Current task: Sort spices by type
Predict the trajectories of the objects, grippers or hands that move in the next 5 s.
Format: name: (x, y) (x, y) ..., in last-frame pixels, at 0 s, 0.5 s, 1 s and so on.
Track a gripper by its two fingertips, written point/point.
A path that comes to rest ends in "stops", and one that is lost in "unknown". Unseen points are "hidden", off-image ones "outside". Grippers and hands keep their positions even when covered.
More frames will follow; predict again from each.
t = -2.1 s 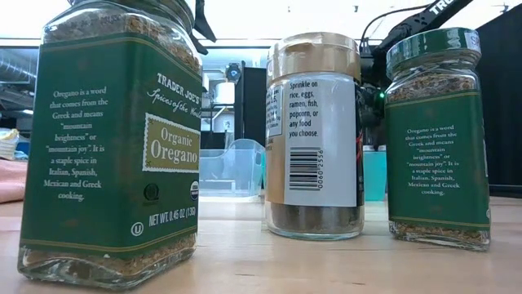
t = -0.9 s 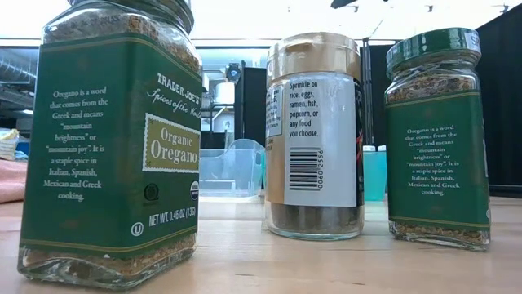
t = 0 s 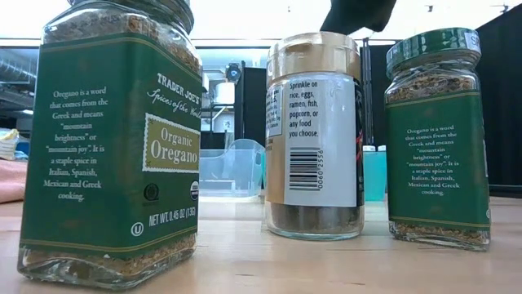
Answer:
robot's left gripper: (175, 40)/(179, 27) (180, 36)/(184, 23) (199, 10)/outside (234, 25)/outside outside outside outside outside (319, 40)/outside (325, 52)/outside (340, 77)/(322, 27)
robot's right gripper: outside/(323, 53) outside/(307, 54) outside/(363, 14) outside/(466, 12) outside outside outside outside outside outside outside

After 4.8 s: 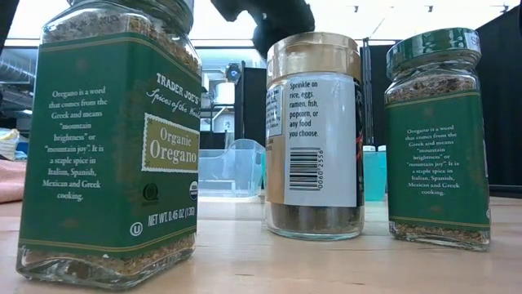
gold-lidded seasoning jar: (314, 136) (316, 136) (317, 136) (307, 121) (288, 96) (269, 71) hidden hidden hidden hidden hidden
robot's left gripper: (331, 75)/(312, 29) (338, 81)/(321, 35) (338, 80)/(322, 45) (331, 88)/(320, 58) (316, 86)/(313, 59) (288, 49)/(291, 26) (216, 41)/(223, 30) (152, 70)/(164, 65) (126, 103)/(145, 101) (115, 136)/(136, 132) (113, 140)/(137, 136)

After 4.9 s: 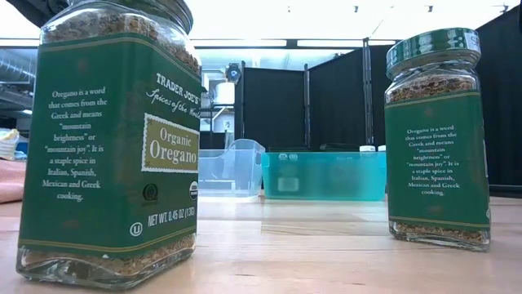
green-labelled oregano jar: (113, 137) (113, 137) (113, 137) (113, 137) (113, 137) (113, 137) (113, 137) (113, 137) (114, 137) (117, 137) (141, 130)
robot's left gripper: (115, 139)/(138, 135) (125, 123)/(150, 116) (175, 14)/outside outside outside outside (196, 8)/outside (205, 28)/outside (220, 25)/outside (214, 53)/outside (211, 57)/(174, 6)

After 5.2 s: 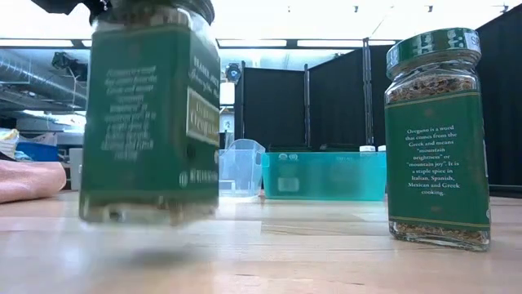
green-labelled oregano jar: (152, 104) (179, 89) (192, 95) (178, 132) (167, 156) (171, 159) (174, 159) stops
robot's left gripper: (217, 45)/outside (199, 71)/(206, 52) (199, 71)/(214, 61) (170, 129)/(187, 122) (171, 139)/(188, 134) (176, 140)/(193, 136) (180, 137)/(205, 129) (237, 47)/(256, 34) (298, 3)/outside outside outside
robot's right gripper: outside outside outside outside outside/(519, 55) outside/(519, 55) outside/(517, 56) outside/(508, 53) outside/(505, 52) (519, 20)/(499, 50) outside/(502, 46)

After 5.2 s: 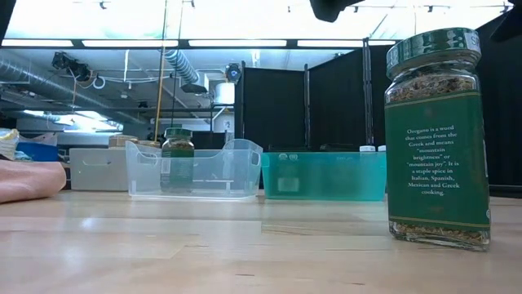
green-labelled oregano jar: (437, 140) (437, 140) (437, 140) (437, 140) (440, 140) (456, 112) (373, 110) (290, 107) (222, 109) (215, 127) (208, 146)
robot's left gripper: outside (434, 12)/outside (453, 45)/outside (458, 64)/(515, 5) (465, 79)/(500, 50) (468, 58)/(512, 19) (298, 42)/(323, 26) (237, 63)/(258, 56) (213, 95)/(234, 91) (203, 123)/(224, 119) (203, 138)/(224, 137)
robot's right gripper: outside/(502, 46) outside/(502, 45) outside/(503, 43) outside/(503, 43) outside/(503, 42) outside/(506, 41) (520, 1)/(502, 40) (506, 1)/(493, 38) stops

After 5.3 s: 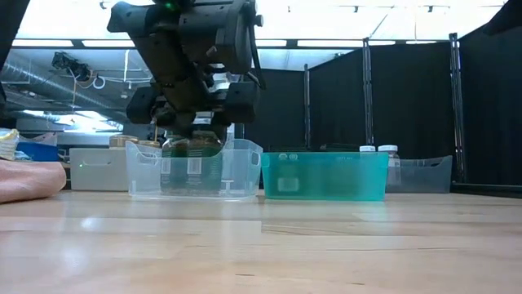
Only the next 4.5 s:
robot's left gripper: (201, 140)/(225, 139) (190, 146)/(229, 147) (207, 112)/(242, 118) (231, 10)/(266, 3) outside outside outside outside (106, 12)/outside (88, 8)/outside
robot's right gripper: (507, 1)/(493, 38) outside/(491, 39) (506, 0)/(489, 38) outside/(492, 35) outside outside outside outside outside outside

